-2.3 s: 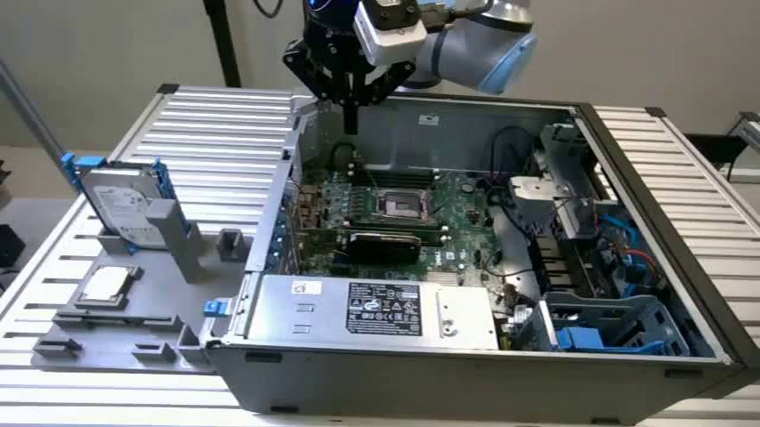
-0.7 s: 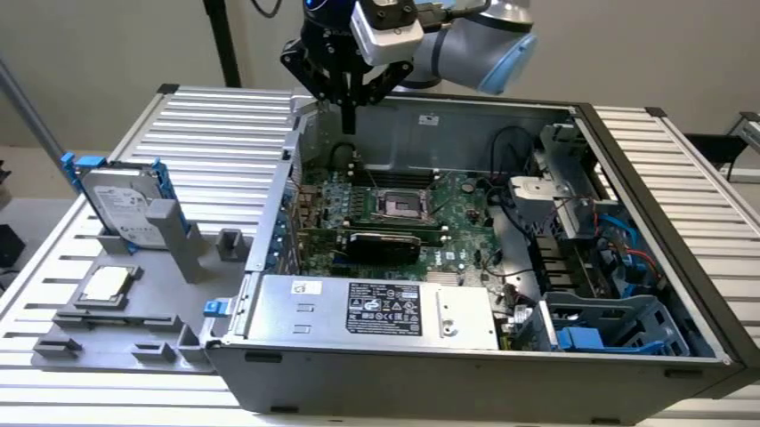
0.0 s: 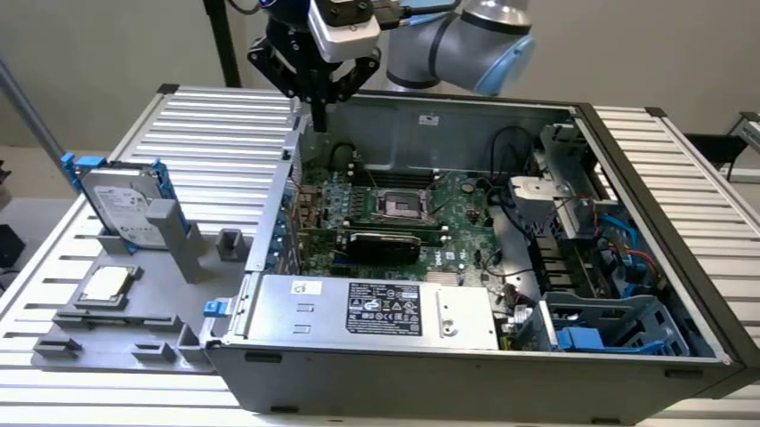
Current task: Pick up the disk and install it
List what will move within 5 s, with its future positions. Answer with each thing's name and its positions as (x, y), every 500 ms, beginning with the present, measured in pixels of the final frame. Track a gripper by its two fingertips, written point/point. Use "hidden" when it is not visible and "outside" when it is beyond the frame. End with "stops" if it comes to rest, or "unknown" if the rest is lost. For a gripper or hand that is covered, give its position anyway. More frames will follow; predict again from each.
gripper: (322, 128)/(322, 128) (302, 125)/(302, 125) (283, 120)/(282, 120) (265, 114)/(265, 114) (247, 109)/(247, 109) (229, 109)/(228, 109) (210, 110)/(210, 110) (190, 110)/(190, 110) (171, 109)/(170, 109) (155, 109)/(155, 109) (145, 109)/(144, 109)

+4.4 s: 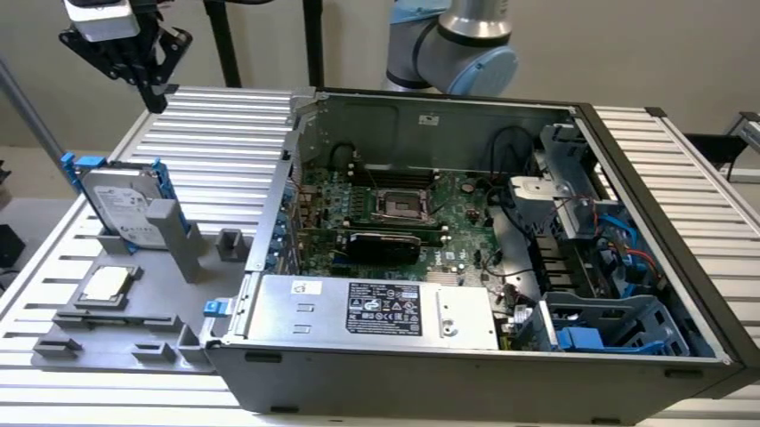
gripper: (158, 109)/(157, 109) (147, 109)/(146, 109) (137, 110)/(136, 110) (118, 110)/(117, 110) (99, 111)/(98, 111) (80, 111)/(80, 111) (74, 115)/(74, 115) (68, 123)/(67, 123) (71, 128)/(71, 128) stops

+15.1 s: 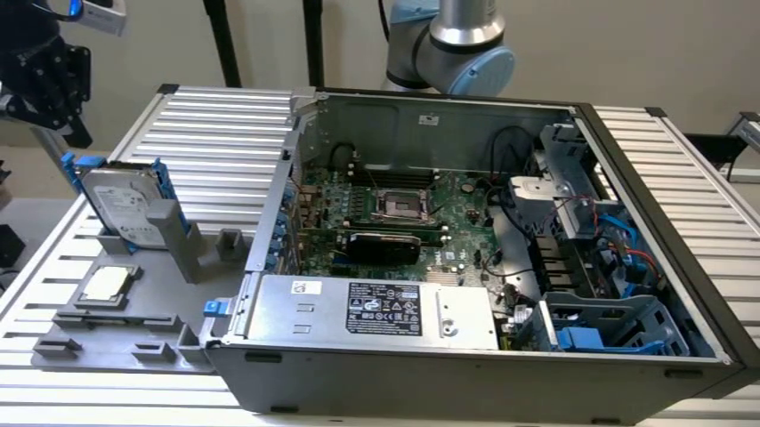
gripper: (81, 144)/(80, 144) (81, 143)/(81, 143) (83, 139)/(77, 146) (88, 135)/(73, 153) (94, 135)/(72, 162) (97, 141)/(76, 168) (101, 147)/(80, 174) (104, 153)/(83, 180) (106, 159)/(86, 186) (106, 164)/(86, 192) (109, 170)/(90, 197)

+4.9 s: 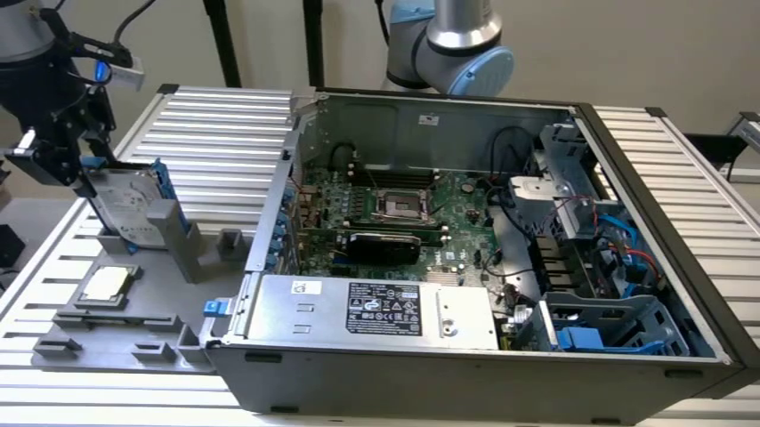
gripper: (108, 169)/(89, 196) (111, 174)/(92, 201) (110, 177)/(94, 201) (110, 180)/(97, 199) (111, 180)/(98, 199) (111, 180)/(99, 199) (112, 181)/(100, 198) (110, 184)/(102, 196) stops

